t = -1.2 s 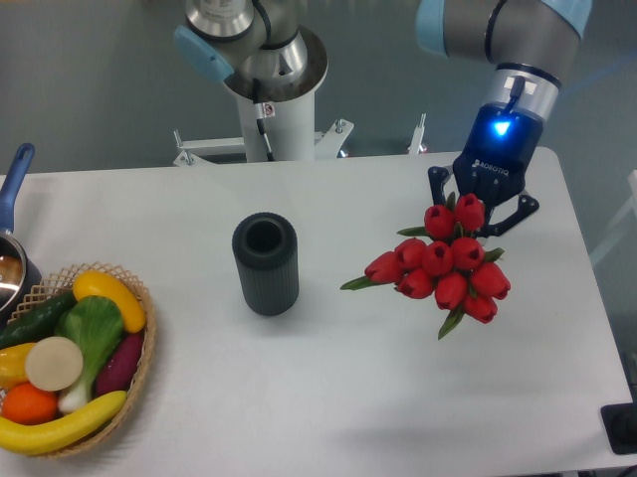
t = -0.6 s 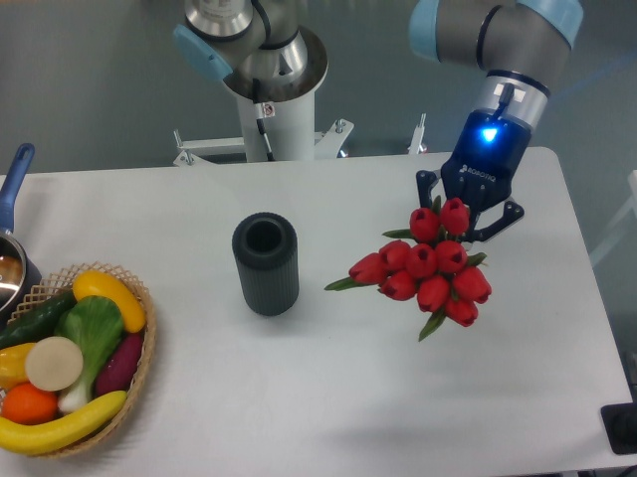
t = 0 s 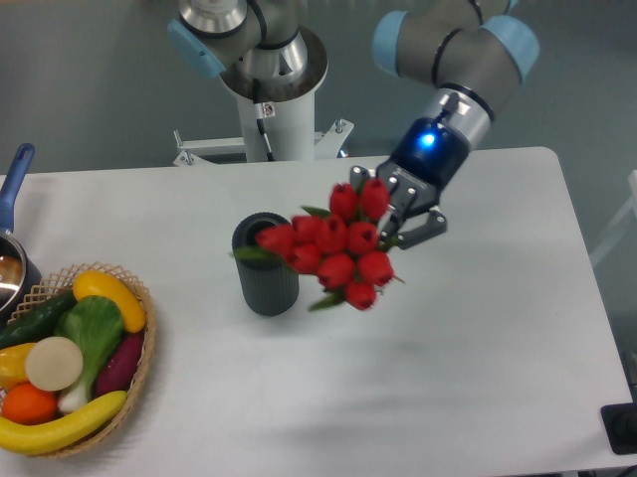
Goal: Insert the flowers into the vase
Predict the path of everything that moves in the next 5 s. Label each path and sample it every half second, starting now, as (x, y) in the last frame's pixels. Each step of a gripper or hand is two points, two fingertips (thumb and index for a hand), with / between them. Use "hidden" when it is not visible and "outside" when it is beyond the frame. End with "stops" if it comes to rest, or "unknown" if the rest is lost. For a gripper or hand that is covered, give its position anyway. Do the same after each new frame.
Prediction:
red tulip bouquet: (332, 247) (277, 175) (228, 131) (216, 140) (220, 161) (229, 186) (234, 204) (237, 216) (239, 226) (241, 236) (243, 239)
gripper: (367, 272)/(350, 261) (307, 201)/(290, 190) (261, 171)/(245, 159) (244, 176)/(229, 164) (245, 190)/(230, 177) (248, 207)/(234, 194) (251, 221)/(238, 208) (256, 229)/(242, 217) (260, 240)/(247, 227) (265, 247)/(249, 231) (270, 249)/(245, 225)

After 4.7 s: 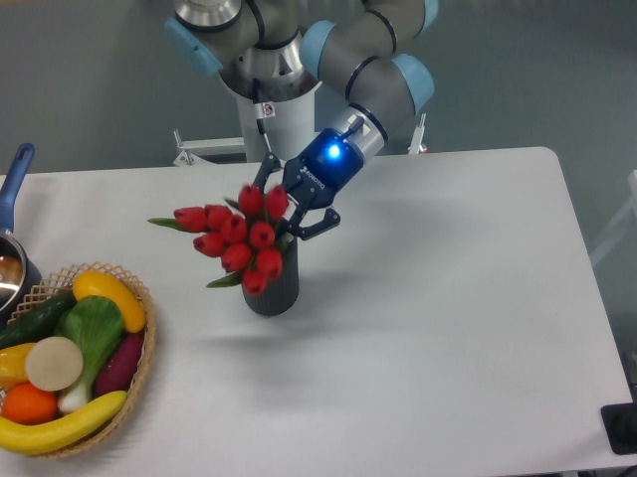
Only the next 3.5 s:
red tulip bouquet: (242, 240) (244, 239) (247, 238) (248, 237) (248, 237) (233, 257) (207, 293) (207, 291)
dark gray ribbed vase: (266, 264) (267, 264) (267, 264) (267, 264) (267, 263) (256, 281) (236, 314) (236, 313)
human hand: outside outside (159, 475)/(178, 454) (182, 425)/(213, 403) (224, 332)/(275, 311) (230, 309)/(290, 285) (210, 340)/(269, 310) (206, 408)/(259, 378)
gripper: (267, 247)/(247, 229) (272, 249)/(244, 223) (294, 252)/(250, 213) (320, 236)/(273, 203) (418, 194)/(361, 178) (541, 151)/(478, 148) (562, 115)/(505, 103) (581, 75)/(536, 49)

